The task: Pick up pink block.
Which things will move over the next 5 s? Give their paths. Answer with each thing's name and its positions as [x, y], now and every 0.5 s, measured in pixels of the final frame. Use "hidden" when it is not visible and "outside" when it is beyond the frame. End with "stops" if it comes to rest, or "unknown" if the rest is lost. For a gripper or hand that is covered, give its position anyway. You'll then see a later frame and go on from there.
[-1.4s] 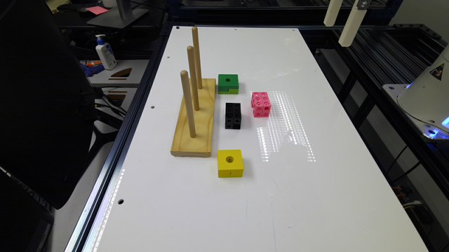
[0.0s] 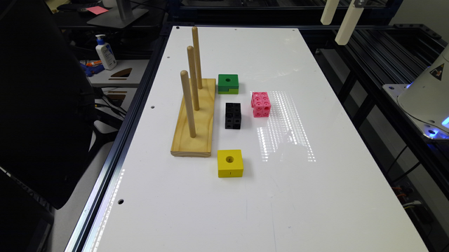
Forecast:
gripper: [330, 34] [320, 34] [302, 34] [296, 36] [287, 54] [282, 68] [280, 68] [275, 75] [271, 92] [268, 93] [265, 102]

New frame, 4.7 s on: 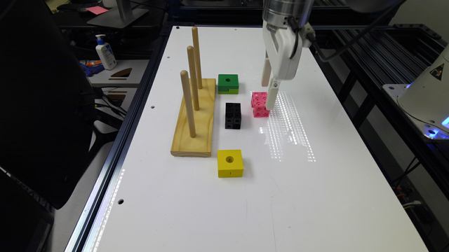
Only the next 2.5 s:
pink block: [261, 104] [261, 106] [261, 106] [261, 100] [266, 80] [267, 73]
gripper: [268, 95] [261, 103] [261, 103] [261, 99] [267, 77] [268, 68]

